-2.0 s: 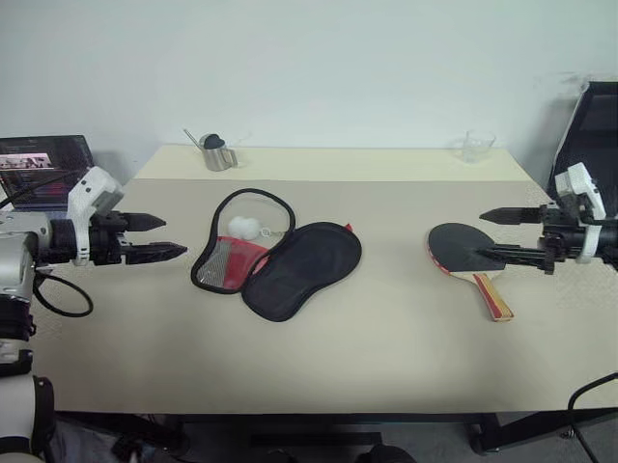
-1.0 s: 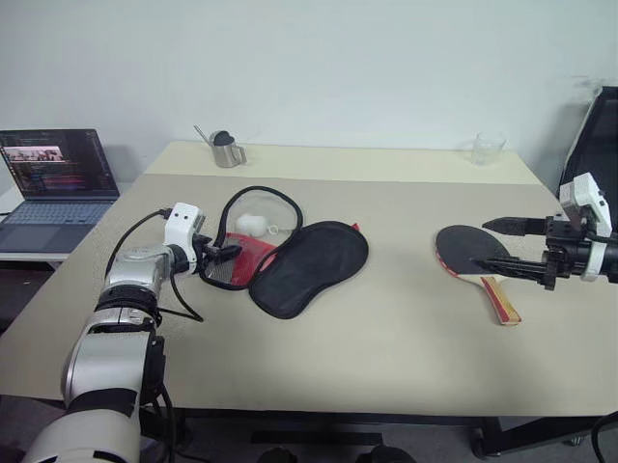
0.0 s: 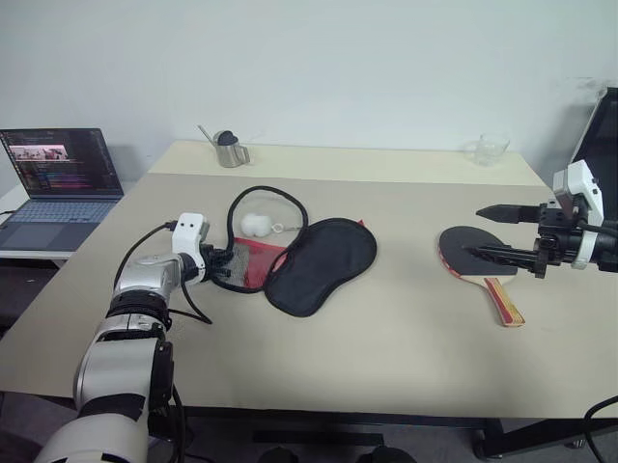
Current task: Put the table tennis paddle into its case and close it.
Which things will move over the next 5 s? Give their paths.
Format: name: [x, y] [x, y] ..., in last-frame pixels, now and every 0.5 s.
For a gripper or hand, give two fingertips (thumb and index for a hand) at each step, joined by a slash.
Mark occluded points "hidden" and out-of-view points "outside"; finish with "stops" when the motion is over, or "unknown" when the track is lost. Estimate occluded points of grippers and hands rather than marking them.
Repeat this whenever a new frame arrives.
red and black paddle case: [293, 252] [318, 241] [334, 235] [346, 234] [355, 233] [360, 233] [355, 233] [348, 232] stops
table tennis paddle: [480, 266] [481, 267] [480, 266] [480, 266] [479, 266] [484, 267] [479, 266] [453, 217] [416, 186] [386, 216] [376, 227]
white zipper charm: [257, 225] [276, 221] [289, 219] [302, 213] [312, 208] [317, 208] [312, 208] [304, 208] stops
left gripper: [229, 253]/[234, 256] [259, 247]/[264, 250] [282, 250]/[287, 253] [288, 248]/[293, 252] [285, 248]/[291, 252] [304, 262]/[311, 279] [312, 259]/[318, 275] [304, 255]/[311, 270] [300, 254]/[306, 270] [295, 258]/[302, 273] [296, 259]/[303, 275]
right gripper: [475, 213]/[464, 249] [476, 215]/[465, 252] [476, 217]/[465, 255] [477, 218]/[465, 255] [481, 221]/[467, 257] [491, 270]/[471, 294] [495, 283]/[474, 292] [468, 238]/[453, 245] [427, 209]/[414, 214] [392, 233]/[380, 237] [382, 243]/[370, 246]

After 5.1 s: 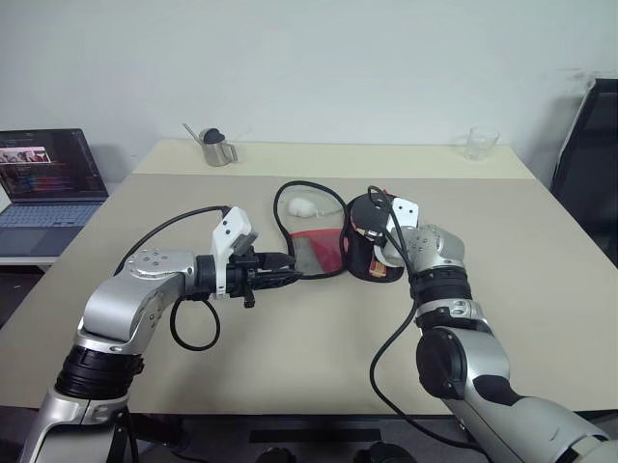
red and black paddle case: [345, 231] [345, 231] [346, 232] [349, 232] [351, 231] [353, 229] [364, 228] [380, 228] [389, 230] [398, 231] [395, 233]
table tennis paddle: [376, 229] [375, 231] [377, 232] [382, 231] [382, 231] [383, 231] [389, 231] [398, 231] stops
white zipper charm: [301, 208] [301, 208] [303, 208] [306, 207] [306, 207] [306, 207] [311, 208] [315, 208] [312, 209] stops
left gripper: [296, 259]/[303, 275] [297, 261]/[304, 276] [286, 254]/[294, 267] [272, 239]/[282, 249] [281, 234]/[290, 241] [290, 230]/[297, 234] [311, 227]/[317, 230] [340, 226]/[346, 229] [366, 218]/[373, 223] [396, 211]/[405, 220] [394, 225]/[405, 235]
right gripper: [381, 244]/[369, 247] [383, 245]/[367, 248] [391, 231]/[367, 236] [407, 208]/[378, 214] [421, 198]/[388, 205] [435, 189]/[398, 196] [455, 180]/[416, 187] [509, 159]/[466, 164] [556, 139]/[511, 143] [548, 148]/[504, 152] [502, 178]/[462, 184]

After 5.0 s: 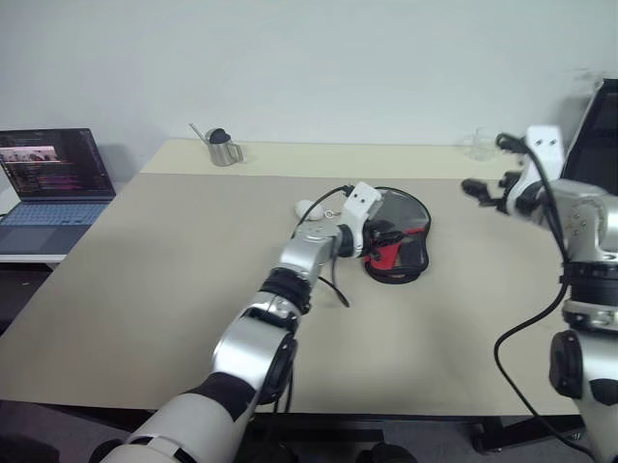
red and black paddle case: [395, 233] [391, 233] [387, 233] [384, 233] [384, 233] [378, 245] [366, 287] [361, 304] [354, 322] [353, 329] [356, 328]
table tennis paddle: [396, 231] [392, 231] [388, 231] [384, 231] [384, 231] [377, 243] [367, 284] [361, 299] [354, 316] [353, 322] [356, 322]
white zipper charm: [309, 210] [308, 210] [305, 210] [302, 210] [302, 210] [300, 210] [317, 217] [312, 230] [311, 241] [313, 245] [317, 244]
left gripper: [394, 225]/[405, 235] [311, 244]/[317, 258] [295, 251]/[300, 265] [304, 253]/[309, 268] [306, 254]/[311, 269] [306, 254]/[311, 269] [308, 256]/[313, 272] [307, 256]/[312, 272] [306, 256]/[311, 273] [304, 251]/[309, 265] [298, 237]/[304, 246]
right gripper: [502, 178]/[462, 184] [432, 237]/[403, 241] [415, 253]/[399, 254] [405, 255]/[391, 252] [399, 250]/[392, 247] [387, 271]/[381, 269] [388, 319]/[383, 323] [382, 333]/[378, 338] [375, 347]/[371, 354] [364, 334]/[360, 357] [346, 314]/[341, 327]

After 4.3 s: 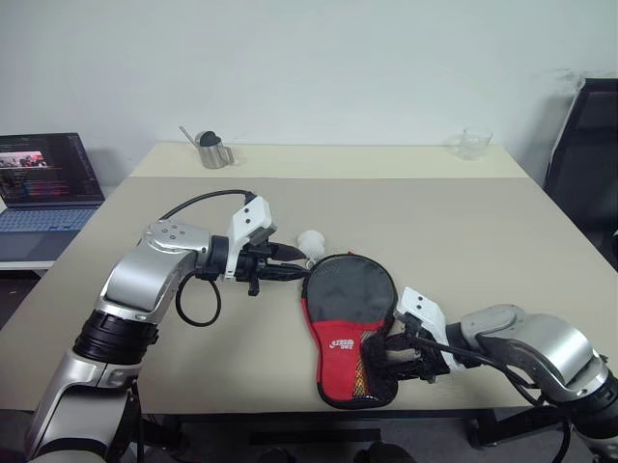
white zipper charm: [311, 245] [315, 245] [319, 244] [314, 245] [313, 246] [318, 240] [323, 234] [332, 230] hidden hidden hidden
white handheld controller: hidden hidden hidden hidden hidden hidden hidden [27, 144] [66, 147] [99, 175] [87, 217]
left gripper: [306, 257]/[311, 273] [300, 243]/[306, 254] [295, 228]/[300, 234] [301, 227]/[307, 230] [308, 236]/[316, 239] [314, 236]/[321, 239] [319, 236]/[326, 238] [327, 235]/[334, 237] [337, 236]/[343, 240] [359, 251]/[365, 256] [367, 272]/[373, 276]
right gripper: [371, 341]/[368, 368] [353, 322]/[349, 339] [335, 302]/[330, 310] [330, 295]/[324, 299] [330, 287]/[324, 288] [331, 289]/[325, 291] [331, 291]/[325, 293] [331, 292]/[325, 295] [336, 297]/[330, 300] [341, 296]/[335, 299] [341, 296]/[335, 299]
human hand: outside outside outside outside outside outside outside [24, 137]/[17, 124] [82, 144]/[71, 125] [93, 197]/[120, 153] [73, 242]/[112, 200]

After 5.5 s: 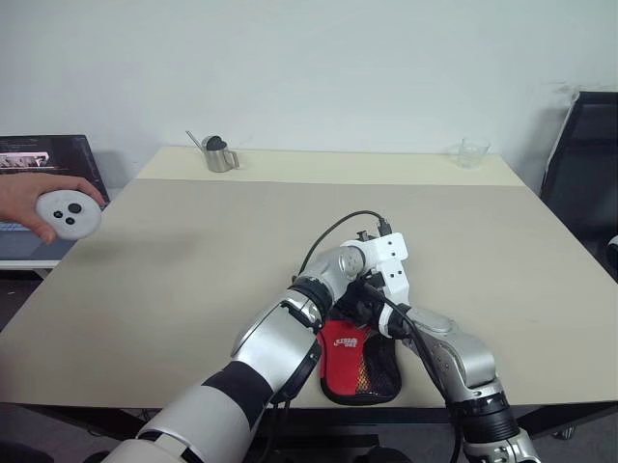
white zipper charm: hidden hidden [369, 244] [368, 244] [365, 244] [364, 242] [358, 245] [383, 250] [416, 260] [439, 281] [432, 317]
white handheld controller: [67, 214] [14, 207] hidden hidden hidden hidden hidden [2, 253] [2, 280] hidden hidden
left gripper: [364, 267]/[370, 272] [353, 253]/[370, 272] [297, 238]/[312, 252] [320, 255]/[336, 275] [334, 264]/[351, 286] [352, 270]/[365, 290] [357, 272]/[369, 290] [357, 274]/[371, 291] [360, 276]/[373, 292] stops
right gripper: [336, 296]/[330, 299] [330, 296]/[324, 299] [379, 279]/[360, 301] [388, 249]/[367, 256] [388, 233]/[366, 232] [370, 233]/[344, 234] [360, 237]/[347, 236] [381, 242]/[372, 241] [413, 254]/[405, 253] [438, 273]/[432, 271] [429, 305]/[422, 311]
human hand: [51, 239]/[103, 203] [2, 230]/[51, 200] outside outside outside outside outside [16, 283]/[6, 271] [14, 313]/[5, 300] outside outside

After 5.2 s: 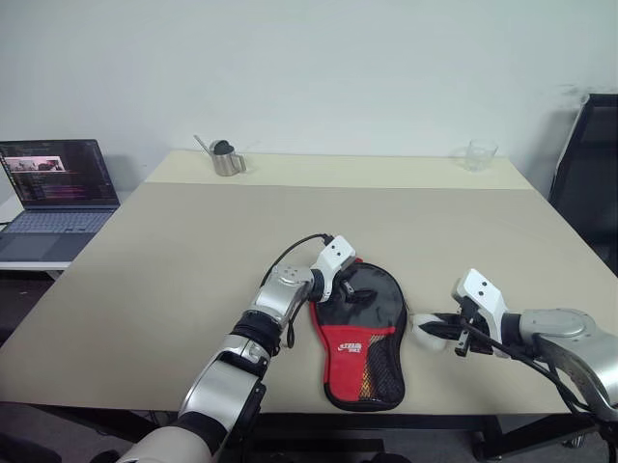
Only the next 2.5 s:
white zipper charm: [429, 332] [429, 395] [425, 454] [407, 454] [390, 435] [394, 438]
left gripper: [364, 277]/[377, 293] [364, 279]/[377, 295] [366, 280]/[380, 296] [366, 280]/[380, 296] [324, 268]/[335, 290] [255, 249]/[262, 279]
right gripper: [426, 317]/[418, 327] [426, 379]/[419, 393] [425, 449]/[418, 461] [414, 426]/[421, 461] [449, 370]/[456, 416] [507, 299]/[505, 338]

